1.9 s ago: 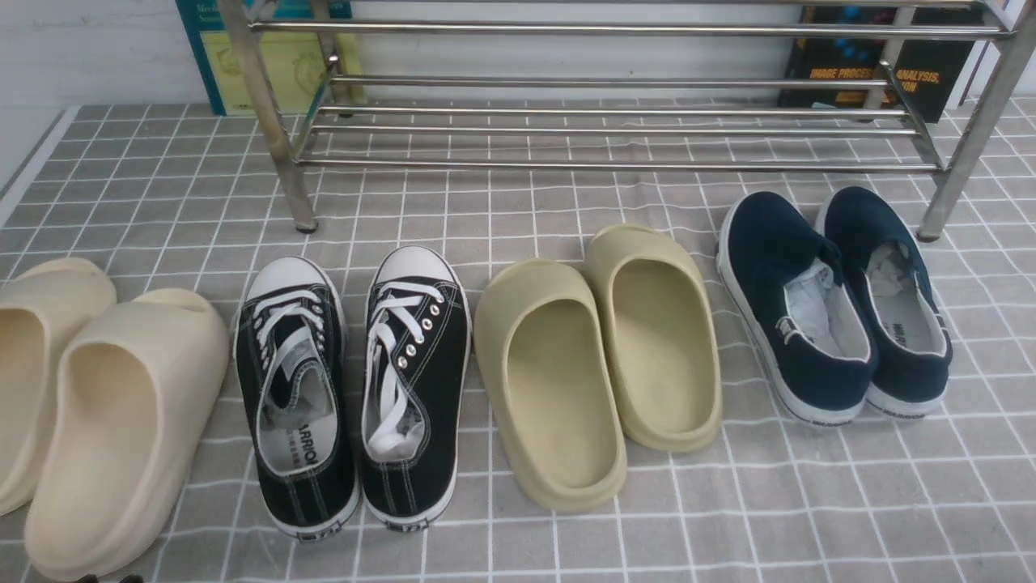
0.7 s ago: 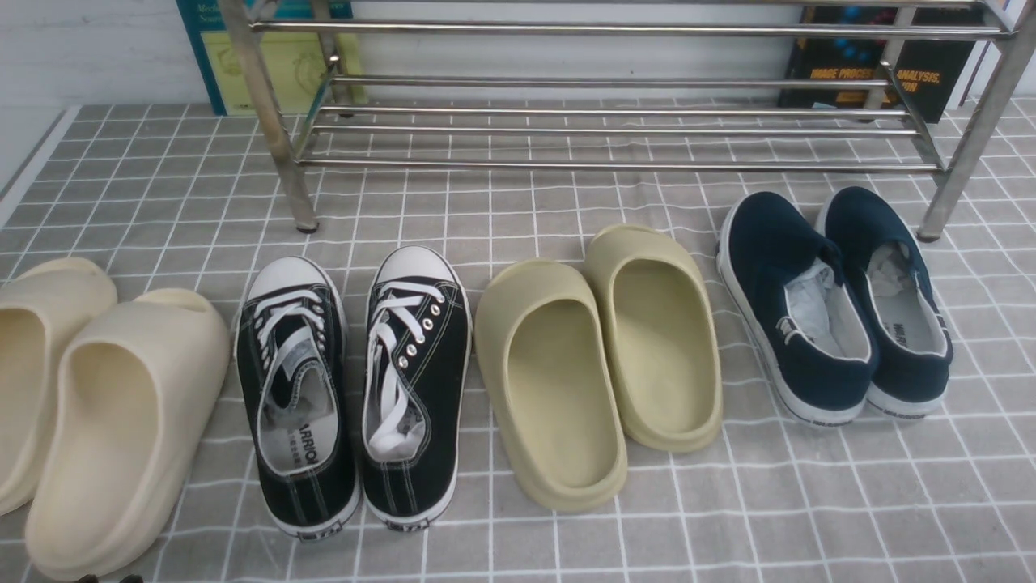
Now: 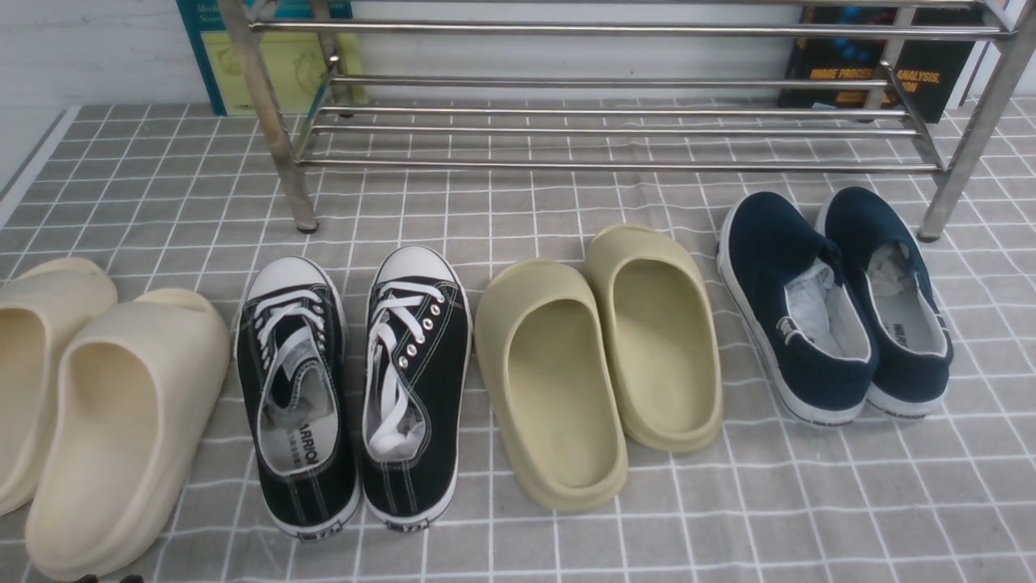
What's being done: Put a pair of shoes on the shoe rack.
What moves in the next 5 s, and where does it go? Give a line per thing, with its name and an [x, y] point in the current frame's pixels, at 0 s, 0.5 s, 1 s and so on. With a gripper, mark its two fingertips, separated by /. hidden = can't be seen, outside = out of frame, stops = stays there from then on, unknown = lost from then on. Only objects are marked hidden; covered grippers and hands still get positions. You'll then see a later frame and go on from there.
navy slip-on shoe: [795, 306] [795, 306] [795, 306] [795, 306] [798, 244] [773, 150] [749, 108] [737, 104] stops
navy slip-on shoe: [885, 300] [885, 300] [885, 300] [885, 300] [885, 300] [885, 300] [885, 300] [885, 300] [885, 300] [885, 300] [886, 273]
robot's right gripper: outside outside [996, 356]/[1000, 355] [773, 368]/[817, 353] [785, 314]/[791, 312] [744, 197]/[749, 196] [726, 148]/[730, 146] [703, 130]/[743, 111] [723, 74]/[781, 58] outside [847, 327]/[905, 318]

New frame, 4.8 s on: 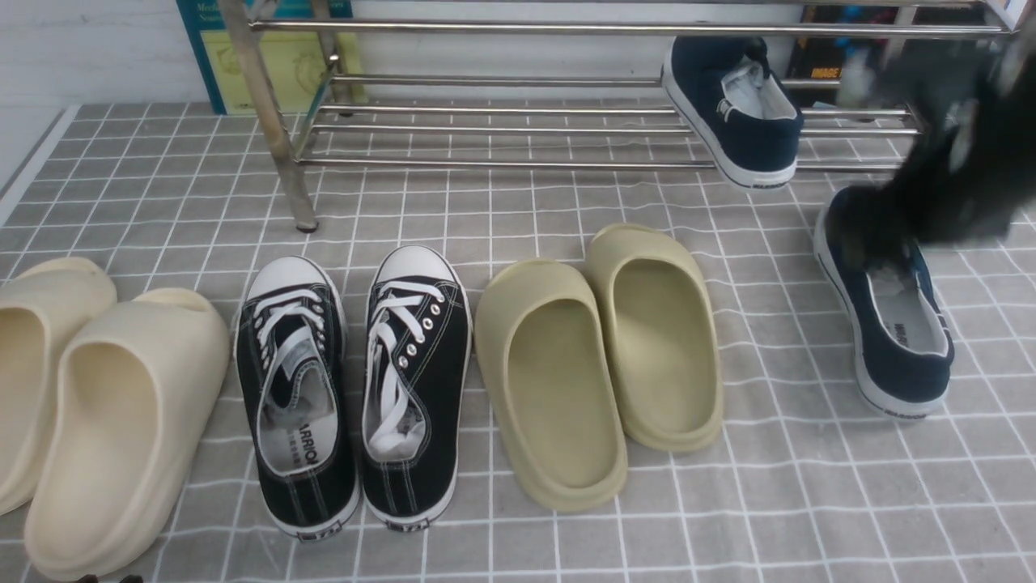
navy slip-on shoe: [885, 300] [886, 233] [887, 166] [882, 126] [870, 125] [863, 125] [862, 126] [852, 125] [838, 120] stops
robot's right gripper: [847, 255]/[910, 243] [879, 328]/[885, 326] [902, 165]/[906, 165] [840, 157]/[844, 156] [807, 147]/[851, 135] [831, 137]/[891, 122] [828, 138]/[872, 128] [829, 158]/[833, 157] [817, 141]/[827, 138] [814, 121]/[874, 101] [872, 64]/[901, 58]

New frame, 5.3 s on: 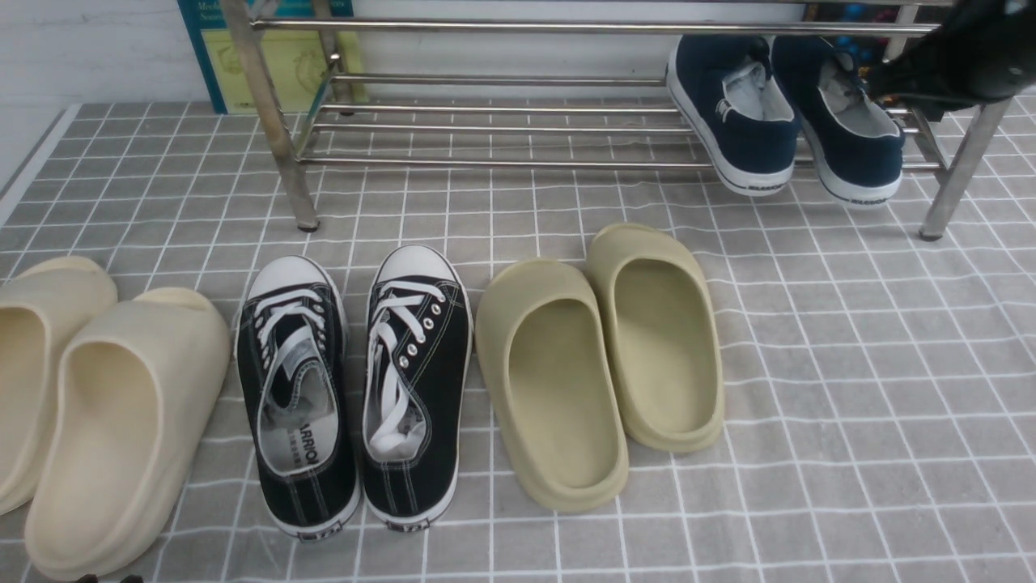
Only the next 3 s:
robot's right gripper: [912, 83]/[912, 83] outside outside outside outside stops

